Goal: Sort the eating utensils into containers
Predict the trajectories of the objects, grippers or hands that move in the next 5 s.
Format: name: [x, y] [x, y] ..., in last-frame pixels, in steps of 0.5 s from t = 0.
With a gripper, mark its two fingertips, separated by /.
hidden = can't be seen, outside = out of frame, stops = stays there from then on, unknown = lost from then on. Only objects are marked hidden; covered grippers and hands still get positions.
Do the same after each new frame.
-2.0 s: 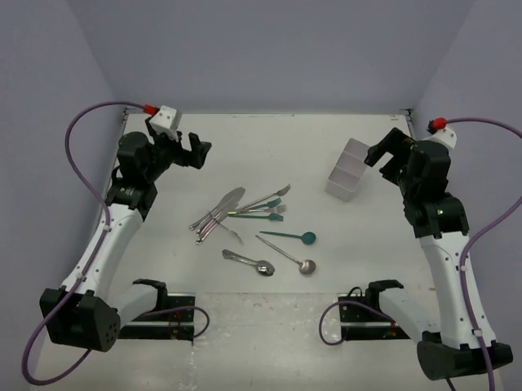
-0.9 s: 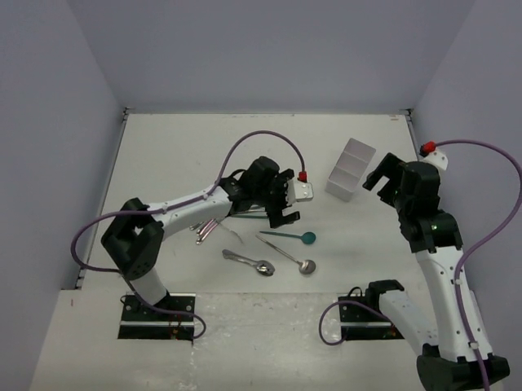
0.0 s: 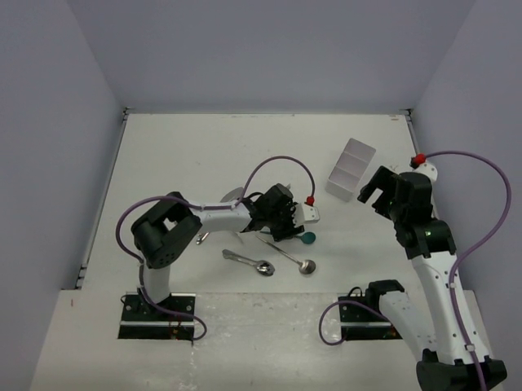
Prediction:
teal spoon: [291, 236] [290, 226] [313, 174] [324, 149] [332, 150] [336, 160] [338, 160] [352, 145] [368, 134] [361, 153] [365, 159]
robot's left gripper: [289, 226]/[292, 237] [290, 225]/[290, 225] [316, 173]/[316, 173] [323, 150]/[323, 150] [335, 149]/[335, 149] [332, 166]/[332, 166] [334, 167]/[334, 167] [308, 147]/[332, 168] [210, 158]/[239, 162] [196, 159]/[226, 159] [194, 158]/[223, 157]
robot's right gripper: [364, 189]/[392, 204] [369, 187]/[397, 204] [356, 180]/[381, 193] [338, 172]/[362, 177] [345, 167]/[370, 174] [335, 154]/[350, 158] [334, 154]/[336, 154] [356, 134]/[356, 134] [370, 119]/[371, 120] [362, 124]/[377, 128] [320, 153]/[347, 163]

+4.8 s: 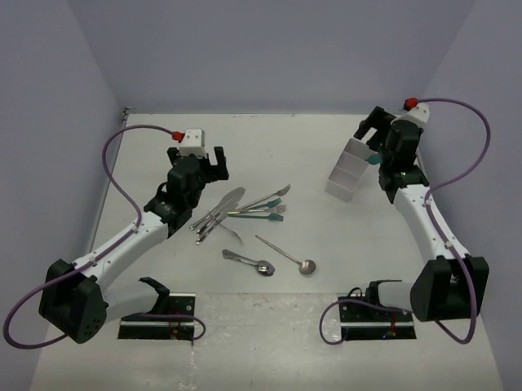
long round silver spoon: [290, 257] [290, 257] [290, 257] [293, 253] hidden hidden [389, 132] [388, 138] [386, 143] [378, 148] [371, 152]
robot's left gripper: [194, 157]/[224, 157] [195, 158]/[224, 158] [194, 161]/[224, 161] [190, 159]/[221, 159] [185, 159]/[216, 159] [179, 159]/[211, 157] [178, 159]/[210, 158] [183, 162]/[214, 163] [188, 166]/[218, 168] stops
robot's right gripper: [362, 123]/[388, 134] [295, 210]/[323, 214] [280, 250]/[304, 235] [285, 253]/[294, 245] [287, 235]/[288, 235] [335, 146]/[335, 145] [388, 131]/[388, 130] [390, 138]/[390, 138] [386, 142]/[386, 142] [374, 148]/[373, 146] [367, 152]/[359, 138]

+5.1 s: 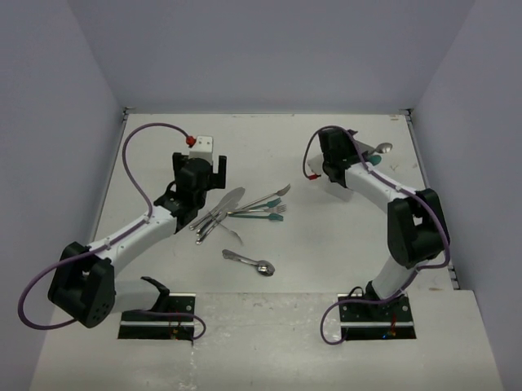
wide-handled silver spoon: [249, 261] [249, 261] [249, 261] [249, 261] [249, 261] [254, 253] [270, 216] [315, 160] [365, 134] [377, 148] hidden
robot's left gripper: [188, 167]/[218, 169] [182, 158]/[213, 158] [179, 164]/[210, 162] [178, 172]/[209, 168] [175, 174]/[206, 170] [174, 175]/[204, 171] [173, 175]/[203, 170] [167, 174]/[198, 169] [163, 174]/[195, 168] [172, 172]/[203, 169] [173, 173]/[204, 170]
robot's right gripper: [365, 151]/[354, 132] [318, 95]/[348, 72] [258, 208]/[275, 188] [248, 261]/[262, 238] [250, 261]/[266, 239] [256, 250]/[258, 246] [258, 236]/[258, 236] [326, 138]/[327, 137] [369, 133]/[369, 133] [380, 144]/[380, 144] [373, 153]/[371, 144]

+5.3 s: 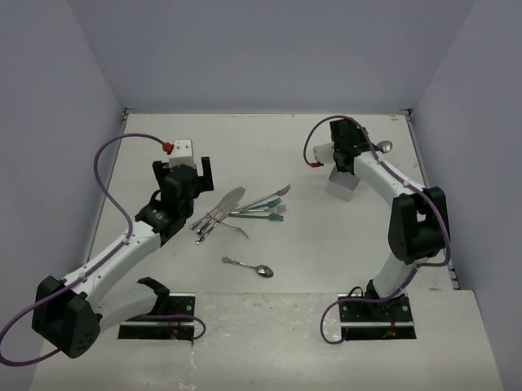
ornate silver spoon: [249, 267] [249, 267] [249, 267] [249, 267] [252, 265] hidden hidden hidden [376, 141] [363, 152] hidden
robot's left gripper: [173, 172]/[204, 170] [163, 168]/[195, 162] [156, 177]/[187, 168] [153, 178]/[184, 168] [152, 179]/[182, 168] [150, 179]/[181, 168] [148, 181]/[179, 169] [152, 181]/[183, 172] [166, 172]/[197, 166] [166, 170]/[196, 165] [174, 168]/[205, 166]
robot's right gripper: [370, 154]/[366, 134] [337, 103]/[371, 81] [266, 218]/[283, 194] [251, 271]/[261, 246] [256, 269]/[259, 259] [259, 258]/[259, 257] [351, 125]/[351, 125] [379, 126]/[379, 125] [379, 136]/[379, 135] [366, 149]/[360, 133] [361, 116]/[373, 85]

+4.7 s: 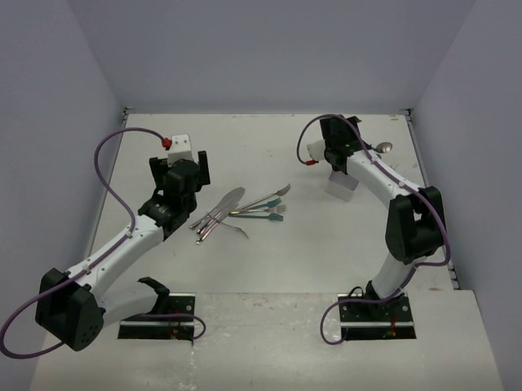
silver fork: [265, 198] [265, 198] [265, 198] [265, 198] [269, 190] [276, 175] [283, 160] [289, 164] [319, 158] [346, 157] [361, 159]
robot's left gripper: [166, 169]/[197, 165] [181, 165]/[212, 165] [226, 168]/[248, 185] [252, 183]/[267, 203] [254, 187]/[264, 201] [263, 194]/[263, 194] [280, 160]/[280, 160] [286, 167]/[286, 167] [280, 159]/[301, 180] [246, 148]/[271, 163] [243, 159]/[266, 175]
robot's right gripper: [368, 149]/[359, 122] [354, 99]/[388, 80] [301, 156]/[328, 150] [317, 155]/[343, 159] [319, 161]/[345, 165] [318, 166]/[343, 171] [288, 175]/[309, 175] [287, 161]/[298, 160] [295, 154]/[296, 154] [365, 141]/[366, 141] [378, 131]/[379, 132]

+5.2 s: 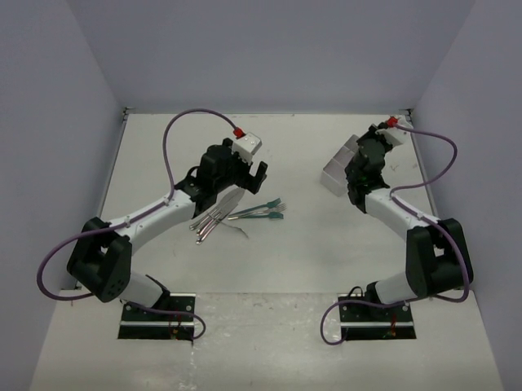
teal fork: [259, 207] [259, 207] [259, 207] [259, 207] [259, 207] hidden hidden [278, 172] [293, 166] [292, 154] [293, 153]
robot's left gripper: [243, 159]/[265, 175] [242, 163]/[264, 179] [241, 175]/[262, 191] [241, 191]/[258, 209] [240, 188]/[256, 207] [250, 192]/[259, 205] [260, 202]/[260, 202] [281, 169]/[281, 169] [297, 164]/[297, 164] [293, 150]/[293, 150] [296, 150]/[297, 150]
robot's right gripper: [382, 125]/[383, 126] [375, 139]/[377, 141] [369, 148]/[376, 153] [362, 138]/[386, 156] [350, 155]/[375, 169] [350, 158]/[376, 172] [355, 163]/[381, 177] [321, 170]/[343, 174] [292, 167]/[306, 166] [294, 168]/[305, 165] [287, 158]/[290, 157]

